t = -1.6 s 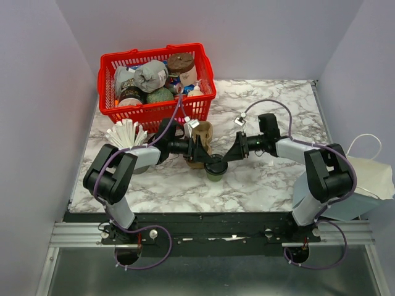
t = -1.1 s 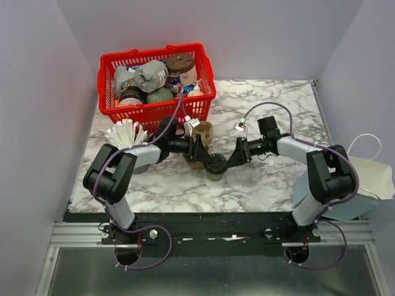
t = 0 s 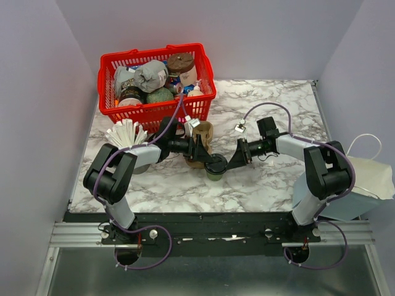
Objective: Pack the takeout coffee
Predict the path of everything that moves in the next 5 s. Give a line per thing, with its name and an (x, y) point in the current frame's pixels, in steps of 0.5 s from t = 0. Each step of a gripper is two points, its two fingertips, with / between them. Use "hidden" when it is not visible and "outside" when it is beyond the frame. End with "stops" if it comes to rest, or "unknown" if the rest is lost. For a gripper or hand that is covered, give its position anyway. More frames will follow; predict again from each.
robot's left gripper: (206, 158)/(213, 160) (206, 158)/(213, 159) (206, 157)/(212, 159) (205, 157)/(212, 159) (205, 157)/(212, 159) (203, 152)/(211, 154) (202, 154)/(209, 156) (203, 154)/(210, 155) (202, 152)/(209, 152) (199, 157)/(206, 157) (201, 158)/(208, 159)
robot's right gripper: (226, 167)/(228, 166) (226, 167)/(227, 167) (224, 164)/(228, 166) (224, 168)/(230, 170) (226, 166)/(232, 163) (221, 157)/(227, 155) (221, 157)/(225, 155) (220, 160)/(223, 159) (221, 159)/(225, 158) (222, 163)/(226, 161) (222, 164)/(226, 163)

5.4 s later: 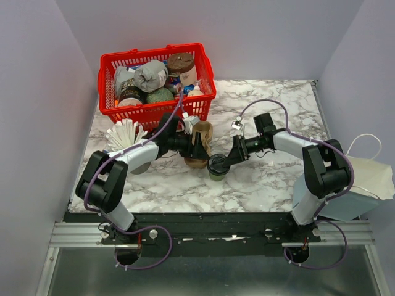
green coffee cup with black lid: (218, 167) (219, 167) (219, 167) (219, 167) (219, 167) (219, 167) (219, 167) (220, 166) (224, 148) (231, 115) (233, 115)
robot's left gripper: (201, 157)/(209, 158) (201, 153)/(211, 157) (203, 130)/(213, 139) (184, 119)/(195, 130) (172, 118)/(184, 128) (174, 122)/(186, 130) (173, 121)/(185, 128) stops
robot's right gripper: (223, 165)/(226, 164) (223, 164)/(226, 163) (226, 147)/(230, 137) (223, 165)/(220, 146) (221, 169)/(215, 149) (221, 171)/(214, 152) (221, 173)/(213, 154) (220, 172)/(214, 154) (224, 148)/(225, 131) (227, 115)/(235, 103) (228, 115)/(237, 103)

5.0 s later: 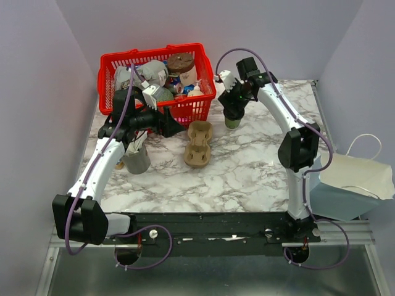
robot's left gripper: (172, 121)/(184, 127) (172, 119)/(184, 126) (182, 127)/(194, 133) (190, 141)/(202, 146) (195, 137)/(206, 141) (195, 130)/(206, 136) (195, 128)/(206, 135) (196, 131)/(207, 136) (197, 136)/(207, 141) stops
robot's right gripper: (228, 115)/(237, 103) (228, 113)/(240, 100) (244, 91)/(263, 77) (247, 97)/(266, 84) (248, 100)/(266, 86) (241, 98)/(259, 85) (248, 97)/(267, 81) (251, 107)/(269, 90) stops

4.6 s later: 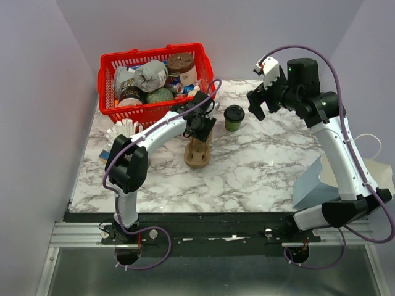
robot's left gripper: (196, 136)/(206, 141) (197, 136)/(206, 141) (198, 138)/(205, 141) (195, 140)/(203, 143) (196, 139)/(204, 141) (196, 138)/(204, 141) (195, 137)/(202, 140) (195, 137)/(202, 140) (194, 135)/(203, 138) (188, 151)/(194, 153) (196, 152)/(201, 155)

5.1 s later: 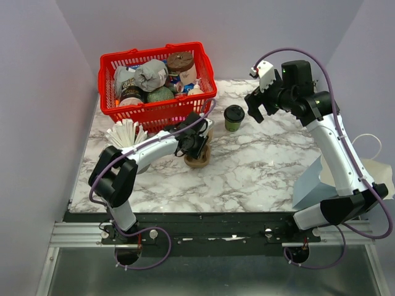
brown cardboard cup carrier: (199, 144) (195, 146) (191, 147) (191, 147) (191, 147) (191, 147) (190, 142) (186, 141) (168, 163) (154, 194) (154, 193)
robot's left gripper: (195, 154)/(200, 157) (183, 156)/(188, 159) (186, 146)/(194, 151) (192, 139)/(201, 146) (191, 140)/(199, 146) (190, 141)/(197, 146) (190, 142)/(196, 146) (189, 133)/(194, 137) (170, 163)/(173, 169) (157, 189)/(158, 195) (162, 175)/(165, 190)
robot's right gripper: (249, 112)/(266, 95) (248, 112)/(265, 95) (248, 111)/(264, 95) (248, 111)/(264, 95) (248, 111)/(264, 95) (248, 111)/(264, 95) (248, 111)/(264, 95) (247, 111)/(264, 95) (246, 112)/(263, 96) (247, 117)/(263, 101) (276, 112)/(298, 98)

